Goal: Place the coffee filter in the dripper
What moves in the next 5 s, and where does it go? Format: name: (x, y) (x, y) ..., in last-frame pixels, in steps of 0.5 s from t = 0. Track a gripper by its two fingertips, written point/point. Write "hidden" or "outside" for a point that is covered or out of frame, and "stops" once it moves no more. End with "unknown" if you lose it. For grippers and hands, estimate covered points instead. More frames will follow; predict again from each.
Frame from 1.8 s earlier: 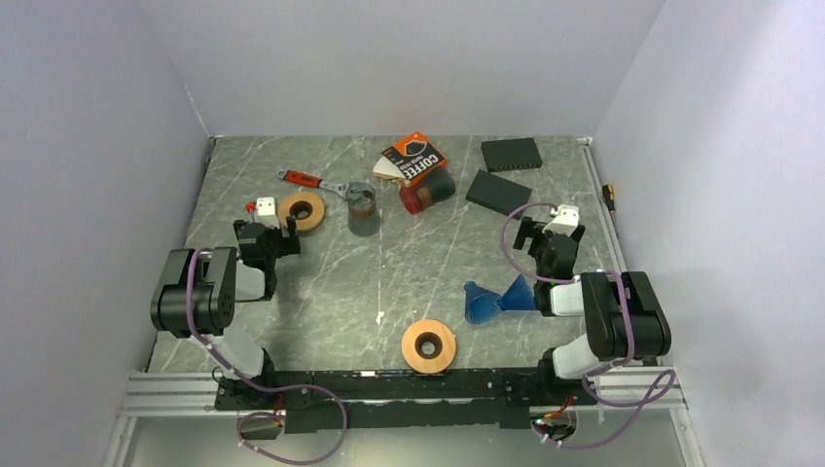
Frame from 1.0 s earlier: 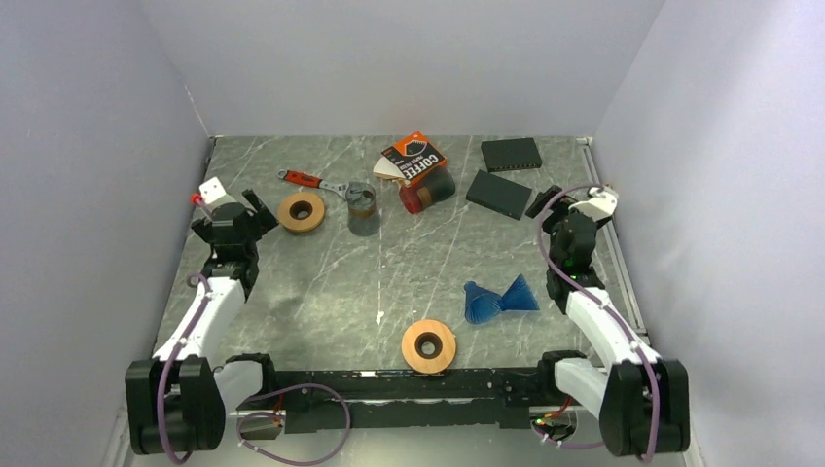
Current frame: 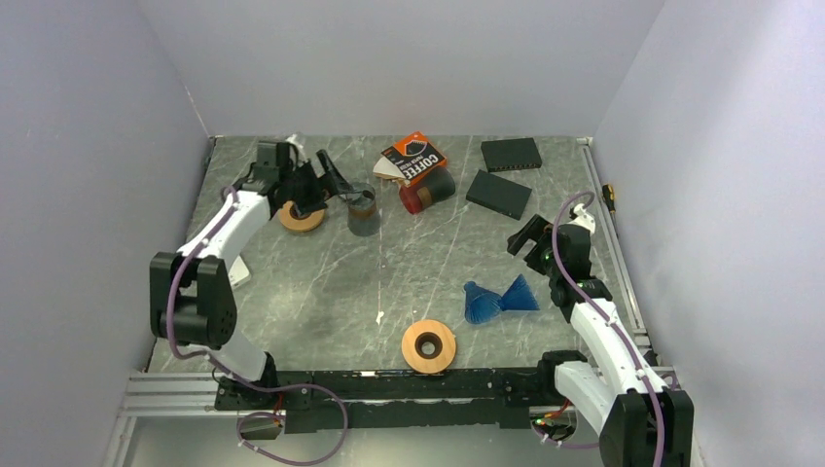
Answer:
glass carafe: (363, 210) (364, 211) (365, 223) (372, 240) (375, 248) stops
robot's left gripper: (326, 205)/(352, 190) (341, 212)/(365, 205) (350, 220)/(359, 219) (356, 237)/(364, 236) (352, 233)/(377, 232) (316, 212)/(354, 210) (283, 229)/(317, 214) (275, 235)/(303, 215) (278, 230)/(302, 211) (284, 227)/(296, 218) (282, 222)/(294, 213)
robot's right gripper: (512, 238)/(541, 256) (509, 244)/(539, 260) (508, 239)/(539, 254) (499, 244)/(529, 258) (493, 240)/(522, 253) (494, 238)/(523, 251) (493, 240)/(522, 252) stops

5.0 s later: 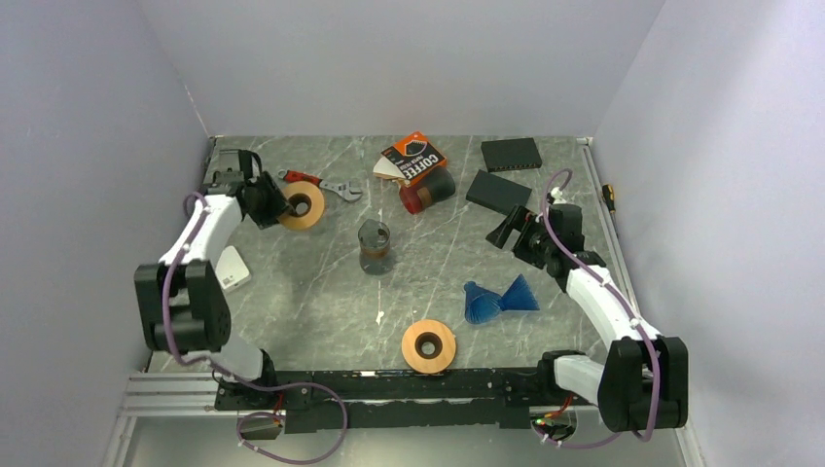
wooden ring holder: (300, 205) (333, 203) (358, 213) (363, 218) (364, 221) (380, 221) (376, 227) stops
robot's left gripper: (282, 219)/(294, 210) (306, 206)/(319, 201) (340, 213)/(354, 214) (343, 218)/(357, 219) (333, 214)/(363, 217) (312, 210)/(347, 215) (282, 224)/(322, 225) stops
robot's right gripper: (489, 236)/(516, 251) (466, 219)/(491, 229) (400, 212)/(414, 216) (381, 218)/(384, 220) (382, 219)/(383, 220) (398, 220)/(399, 221) (395, 228)/(396, 230) (393, 227)/(394, 230) (392, 228)/(398, 237) (384, 233)/(394, 239) (381, 236)/(395, 240)

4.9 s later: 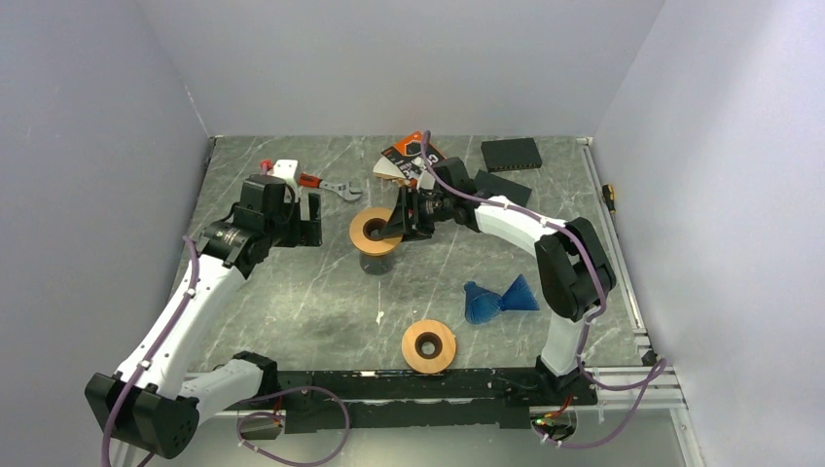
blue cone dripper: (482, 303) (482, 303) (482, 303) (482, 303) (482, 303) (482, 303) (482, 303) (483, 301) (480, 295) (472, 264) (446, 212)
robot's left gripper: (279, 229)/(319, 230) (281, 232)/(321, 233) (281, 232)/(321, 233) (285, 232)/(325, 234) (344, 242)/(379, 248) (434, 265)/(464, 289) (456, 287)/(477, 309) (471, 288)/(480, 297) (472, 289)/(472, 289) (462, 265)/(462, 265) (441, 215)/(441, 215)
robot's right gripper: (381, 236)/(394, 240) (377, 239)/(392, 241) (379, 238)/(403, 238) (426, 230)/(452, 231) (471, 235)/(495, 245) (496, 236)/(516, 252) (503, 240)/(521, 258) (503, 242)/(520, 259) (504, 240)/(521, 257) (505, 231)/(524, 245) (496, 228)/(518, 238)

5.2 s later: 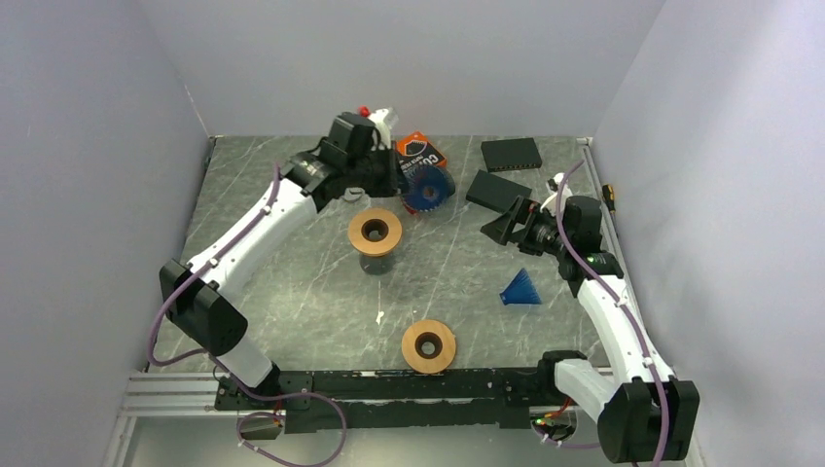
blue cone dripper: (427, 188) (396, 196) (377, 204) (374, 217) stops
robot's left gripper: (412, 190)/(412, 190) (373, 200)/(373, 200) (364, 211)/(364, 211) (358, 222)/(358, 222) (359, 224)/(359, 224) (356, 224)/(360, 224) (341, 220)/(372, 215) (341, 226)/(364, 218) (341, 220)/(358, 213) stops
robot's right gripper: (483, 228)/(508, 236) (471, 233)/(497, 239) (468, 234)/(494, 241) (466, 235)/(493, 242) (463, 238)/(490, 243) (459, 238)/(486, 244) (443, 234)/(469, 237) (404, 212)/(422, 214) (388, 207)/(399, 209) stops

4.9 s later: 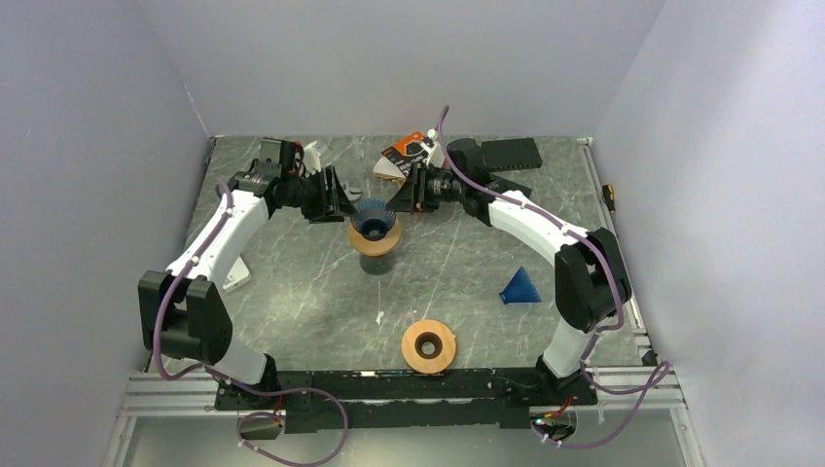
orange coffee filter pack: (411, 159) (411, 159) (411, 159) (411, 159) (411, 159) (394, 164) (369, 176) (360, 185) stops
red and dark carafe: (427, 191) (427, 191) (427, 191) (427, 191) (427, 191) (427, 190) (426, 195) (427, 196) (436, 207) (441, 216) (444, 223)
robot's left gripper: (344, 218)/(357, 213) (325, 206)/(354, 201) (312, 192)/(344, 185) (313, 187)/(338, 172) (319, 192)/(337, 175) (322, 197)/(339, 181) (317, 197)/(334, 181) (311, 204)/(323, 187) (318, 203)/(325, 189) stops
robot's right gripper: (386, 207)/(393, 208) (383, 197)/(400, 198) (417, 171)/(439, 176) (424, 143)/(447, 149) (419, 146)/(440, 152) (401, 152)/(418, 157) (377, 169)/(394, 172) (373, 180)/(390, 183) (415, 141)/(432, 145) (441, 164)/(464, 170) (446, 209)/(469, 219)

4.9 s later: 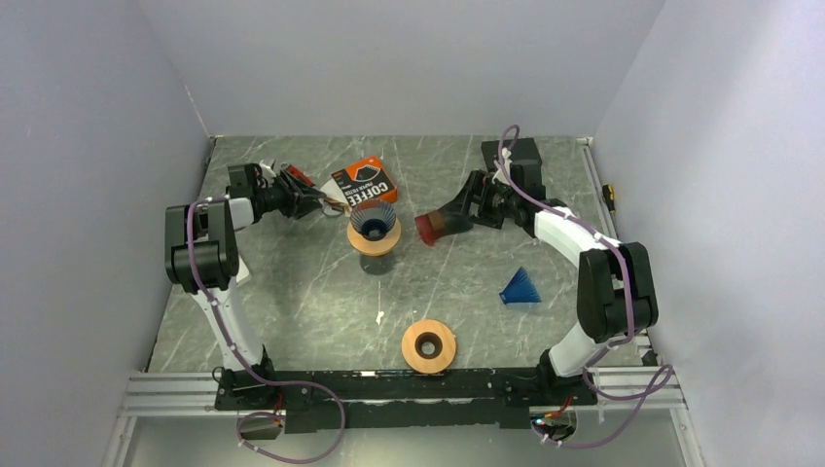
red and dark carafe: (443, 223) (445, 224) (445, 224) (443, 222) (441, 218) (438, 213) (435, 205) (425, 192) stops

